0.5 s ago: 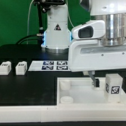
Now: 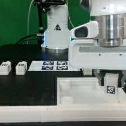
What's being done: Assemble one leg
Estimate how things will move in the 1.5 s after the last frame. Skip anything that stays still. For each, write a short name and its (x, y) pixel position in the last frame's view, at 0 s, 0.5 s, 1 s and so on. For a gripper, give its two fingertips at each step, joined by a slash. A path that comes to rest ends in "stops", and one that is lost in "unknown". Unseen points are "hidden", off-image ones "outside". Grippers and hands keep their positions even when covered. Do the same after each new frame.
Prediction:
gripper: (105, 86)/(118, 86) (109, 84)/(117, 89) (114, 84)/(114, 89) (113, 84)/(113, 90)

